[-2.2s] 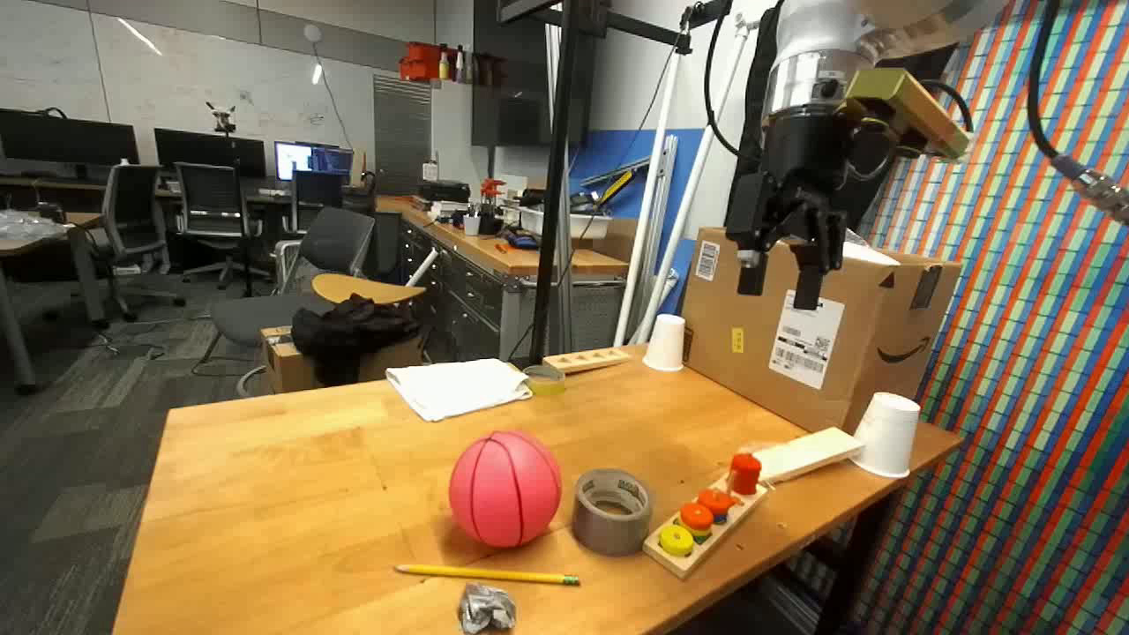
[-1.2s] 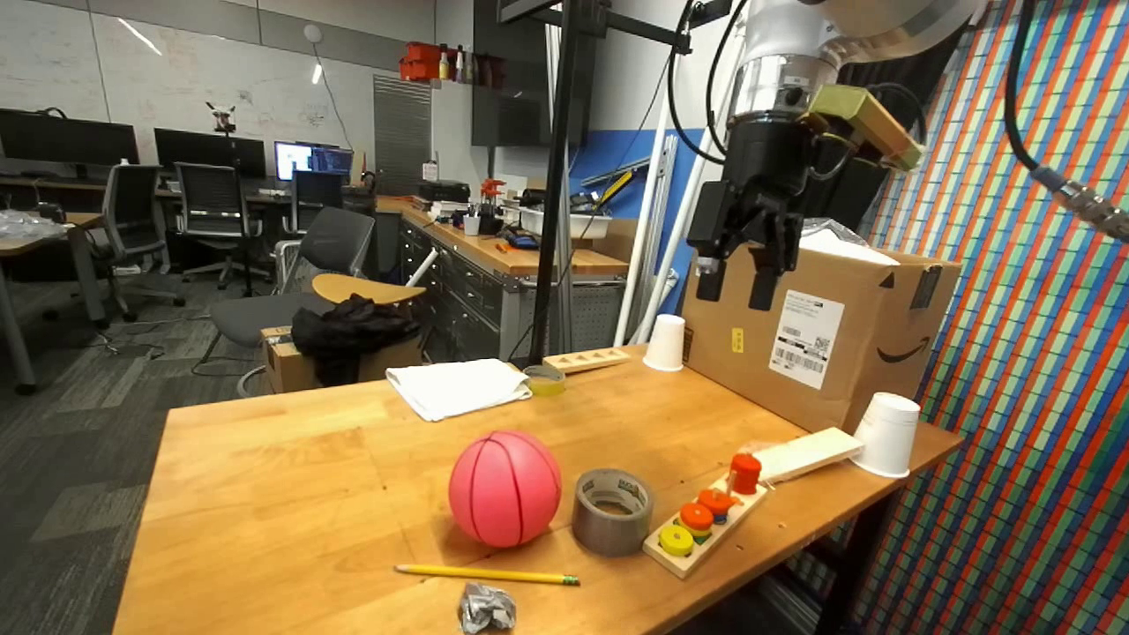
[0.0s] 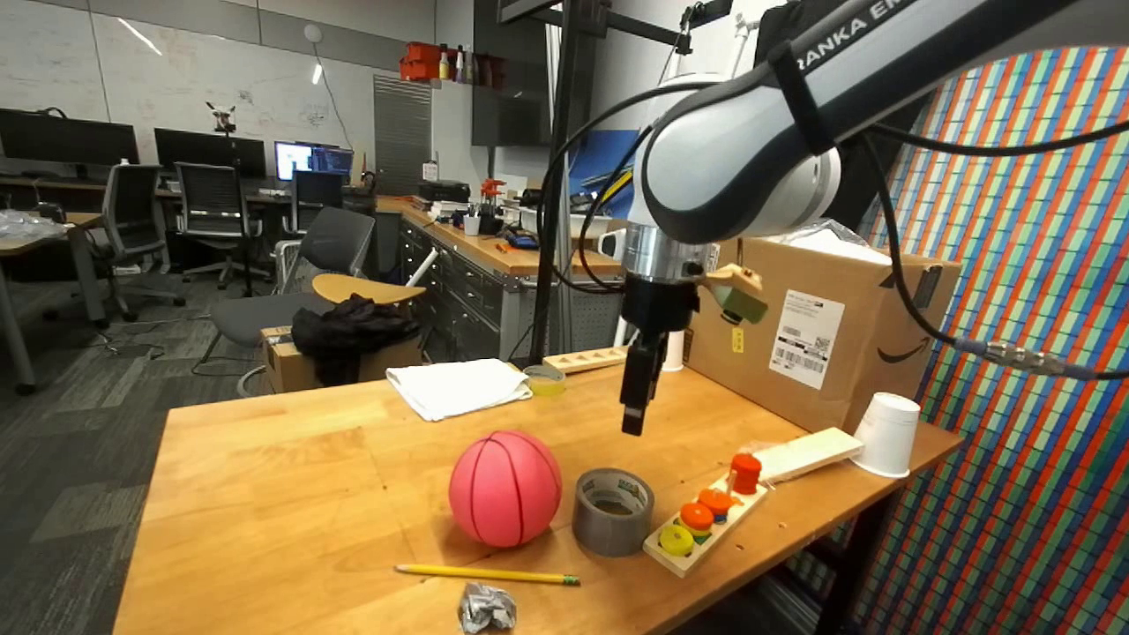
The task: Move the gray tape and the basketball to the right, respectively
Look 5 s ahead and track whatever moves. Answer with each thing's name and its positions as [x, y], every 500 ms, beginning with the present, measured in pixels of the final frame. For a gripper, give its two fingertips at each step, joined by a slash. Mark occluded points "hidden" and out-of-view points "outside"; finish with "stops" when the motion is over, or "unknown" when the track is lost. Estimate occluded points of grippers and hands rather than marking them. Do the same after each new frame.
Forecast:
gray tape roll: [612, 512] [612, 512] [612, 512] [612, 512] [614, 515] [622, 472] [632, 428] [646, 388] [668, 359] [714, 364] [746, 368]
gripper: [646, 398]/[633, 431] [638, 429]/[632, 471] [628, 445]/[624, 489] [618, 467]/[614, 502] [623, 490]/[622, 499] [631, 465]/[630, 469] [639, 402]/[637, 405] [641, 352]/[640, 356] [680, 332]/[679, 335] [746, 333]/[745, 336] [765, 352]/[763, 355]

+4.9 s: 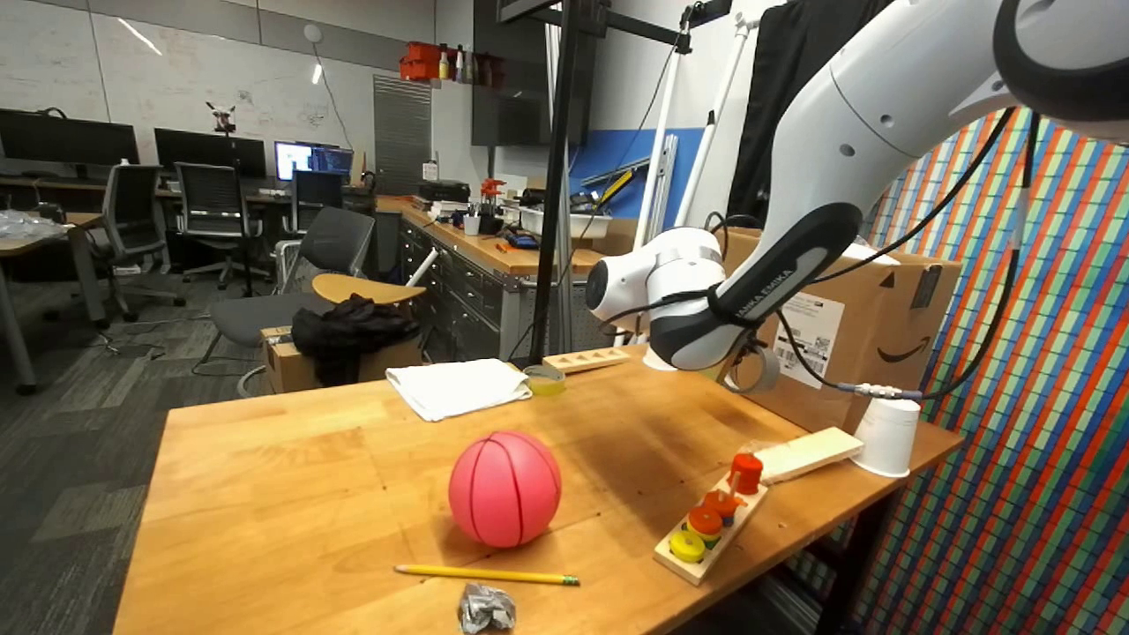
gray tape roll: [748, 367] [739, 371] [731, 375] [725, 379] [727, 382] [732, 386] [735, 390] stops
gripper: [762, 346]/[760, 349] [766, 355]/[764, 358] [750, 358]/[748, 360] [739, 358]/[737, 360] [742, 363]/[740, 366] [752, 367]/[739, 379] [747, 330]/[712, 358] [719, 283]/[675, 309] [640, 311]/[581, 326] [543, 339]/[458, 350] [468, 442]/[361, 497]

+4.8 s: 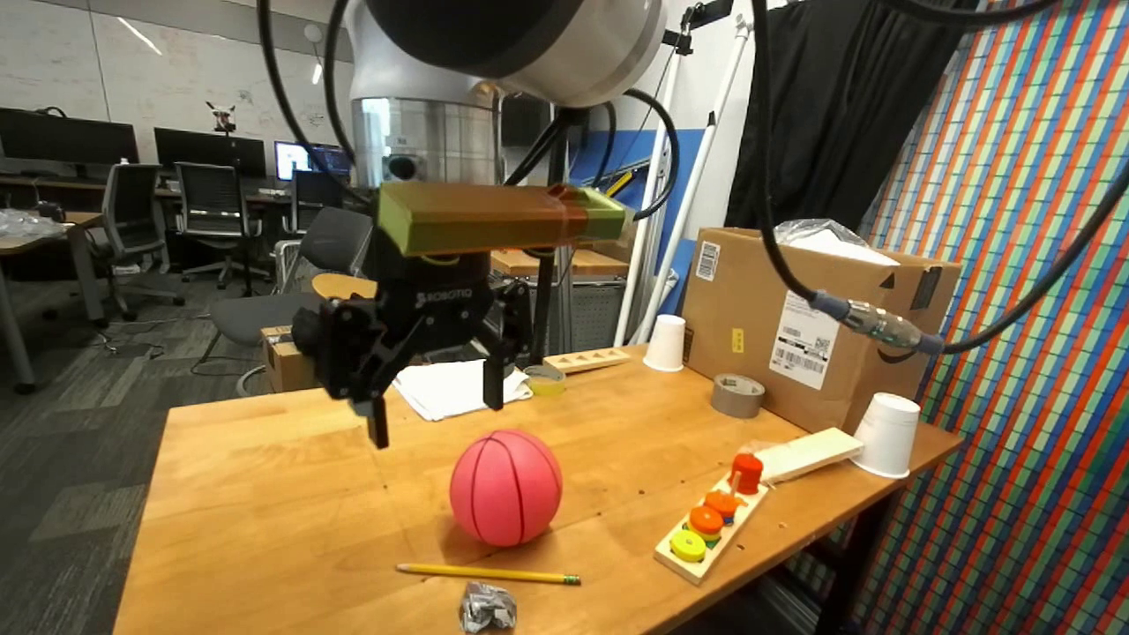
pink basketball: [505, 489] [505, 489] [505, 489] [520, 482] [572, 461] [614, 451] [656, 453] [689, 439] [714, 417] [741, 409] [767, 408]
gripper: [490, 406]/[386, 440] [439, 475]/[337, 551] [429, 463]/[341, 508] [507, 470]/[436, 473] [624, 389]/[574, 398] [710, 326]/[667, 351] [641, 331]/[582, 354] [599, 427]/[532, 449] [627, 485]/[572, 504] [655, 499]/[608, 513] [678, 468]/[638, 486]

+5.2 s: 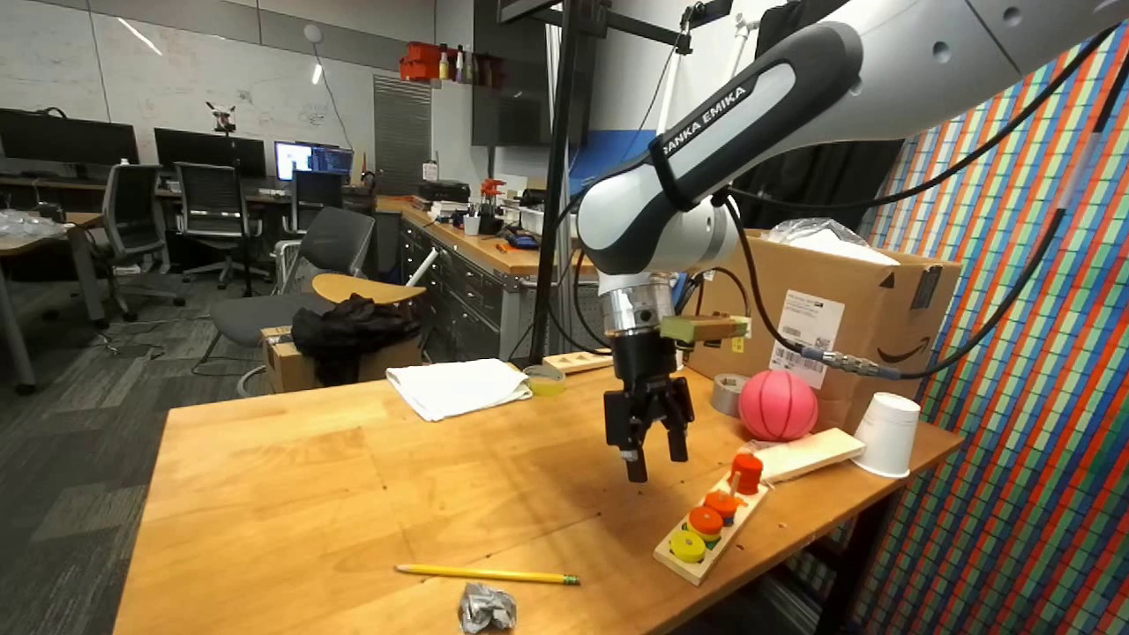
pink basketball: [778, 407] [767, 410] [753, 413] [760, 412] [764, 411] [765, 410] [766, 409] [766, 409] [766, 409] [771, 409] [786, 408]
gripper: [679, 462]/[641, 481] [697, 439]/[659, 458] [703, 443]/[660, 452] [725, 425]/[683, 442] [760, 342]/[721, 373] [759, 324]/[712, 358] [713, 369]/[659, 396] [676, 405]/[621, 429] [683, 425]/[632, 447] [734, 425]/[684, 437] [786, 400]/[735, 413]

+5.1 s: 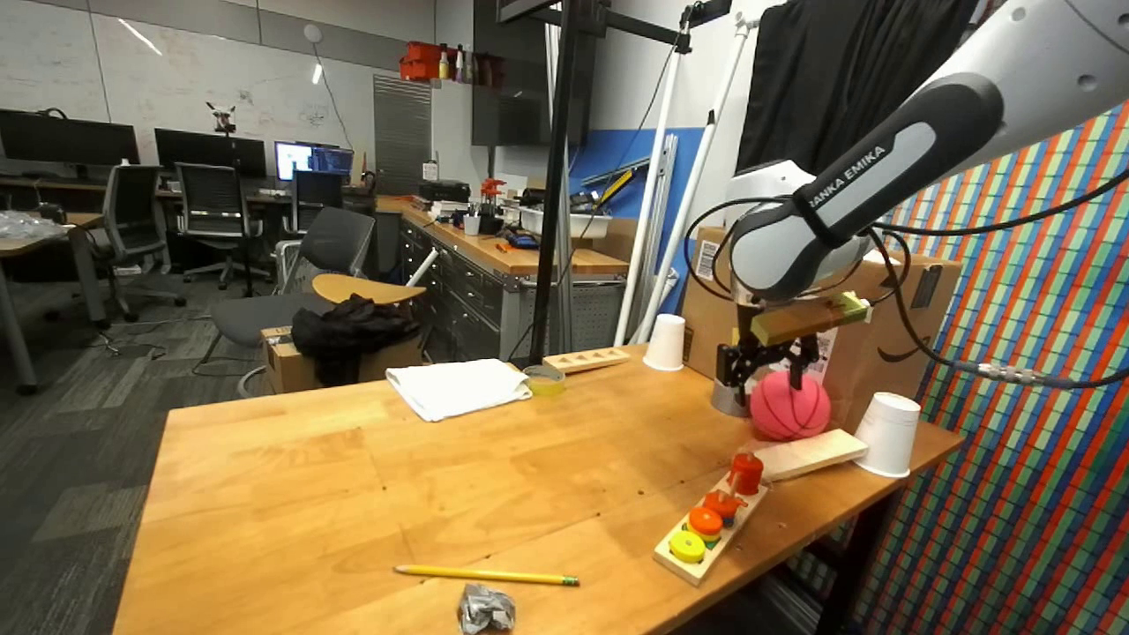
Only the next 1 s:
pink basketball: [790, 407] [777, 408] [766, 409]

